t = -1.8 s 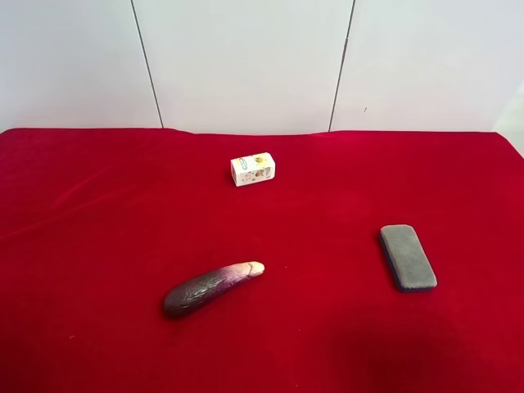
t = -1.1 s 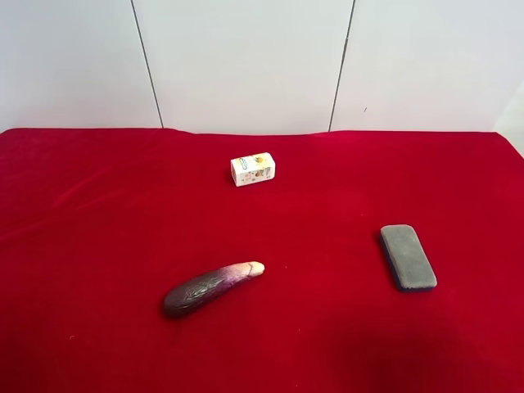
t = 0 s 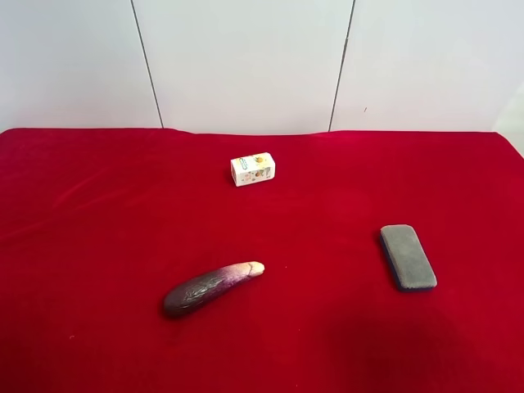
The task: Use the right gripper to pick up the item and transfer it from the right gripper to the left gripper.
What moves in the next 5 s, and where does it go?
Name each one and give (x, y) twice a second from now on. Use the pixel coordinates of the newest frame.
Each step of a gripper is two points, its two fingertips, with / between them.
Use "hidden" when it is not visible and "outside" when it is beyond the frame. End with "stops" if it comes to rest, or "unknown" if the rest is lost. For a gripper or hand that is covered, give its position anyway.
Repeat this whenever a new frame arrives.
gray and blue eraser: (408, 258) (408, 258) (408, 258) (408, 258) (408, 258) (408, 258) (408, 258) (408, 258) (409, 257) (379, 216) (349, 174)
right gripper: outside (509, 300)/(522, 300) (485, 303)/(522, 301) (454, 280)/(521, 281) (411, 262)/(484, 261) (384, 272)/(449, 269) (386, 283)/(450, 277) (386, 292)/(451, 285) (401, 291)/(440, 287) (376, 250)/(409, 238) (351, 210)/(378, 189)

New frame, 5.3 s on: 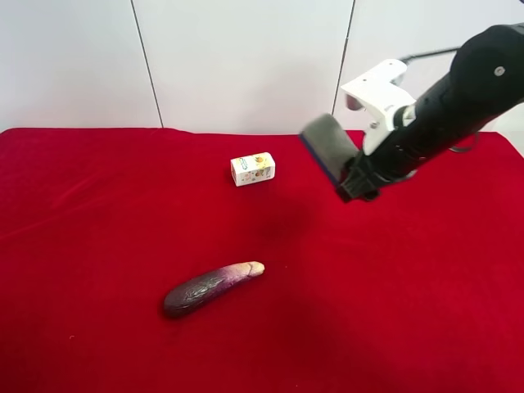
gray and blue eraser: (332, 151) (242, 121) (227, 113) (233, 131) (233, 159) (233, 153) (232, 149) stops
right gripper: (337, 188)/(360, 162) (253, 166)/(278, 134) (232, 163)/(265, 122) (238, 177)/(270, 136) (239, 199)/(270, 162) (238, 193)/(268, 157) (237, 189)/(267, 153) stops

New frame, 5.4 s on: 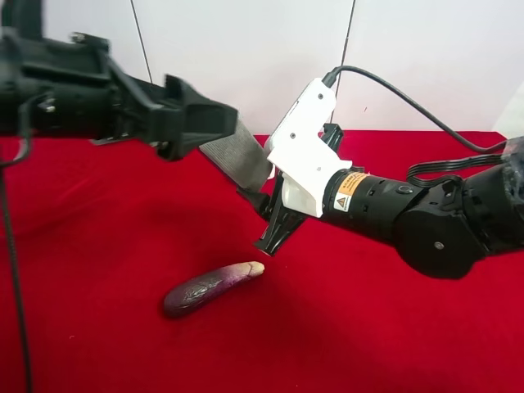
left gripper: (237, 121)/(192, 115) (236, 128)/(195, 118) (238, 136)/(198, 123) (246, 145)/(206, 131) (236, 146)/(217, 137) (230, 145)/(221, 138) stops
right gripper: (237, 189)/(267, 153) (237, 189)/(267, 153) (237, 189)/(267, 153) (237, 189)/(267, 153) (237, 190)/(267, 154) (237, 190)/(267, 154) (235, 192)/(270, 151) (232, 195)/(273, 147) (229, 198)/(277, 142) (231, 197)/(282, 138) (237, 194)/(288, 134)

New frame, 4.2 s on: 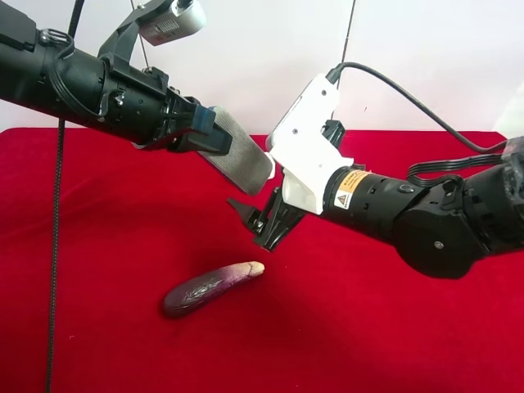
gray and blue eraser: (232, 151) (232, 151) (232, 151) (232, 151) (232, 151) (232, 151) (232, 150) (232, 150) (232, 150) (229, 151) (209, 162)
left gripper: (230, 145)/(221, 138) (230, 145)/(221, 138) (230, 145)/(221, 138) (230, 145)/(221, 138) (230, 145)/(221, 138) (230, 145)/(221, 138) (230, 144)/(221, 138) (230, 144)/(221, 138) (230, 144)/(221, 138) (226, 145)/(218, 139) (207, 155)/(199, 148)
right gripper: (228, 199)/(278, 141) (233, 196)/(284, 137) (246, 189)/(301, 132) (323, 202)/(388, 151) (423, 243)/(485, 189) outside outside outside outside outside outside

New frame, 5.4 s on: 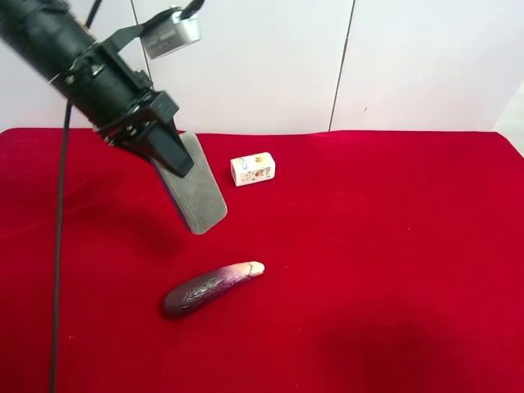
gray and blue eraser: (189, 183) (198, 166) (186, 173) (181, 174) (172, 174) (164, 176) stops
left gripper: (187, 170)/(180, 163) (200, 154)/(192, 149) (189, 166)/(182, 160) (189, 170)/(176, 162) (199, 175)/(162, 155) (197, 131)/(151, 109) (160, 119)/(123, 100) (115, 120)/(90, 102) (43, 208)/(18, 189) outside outside

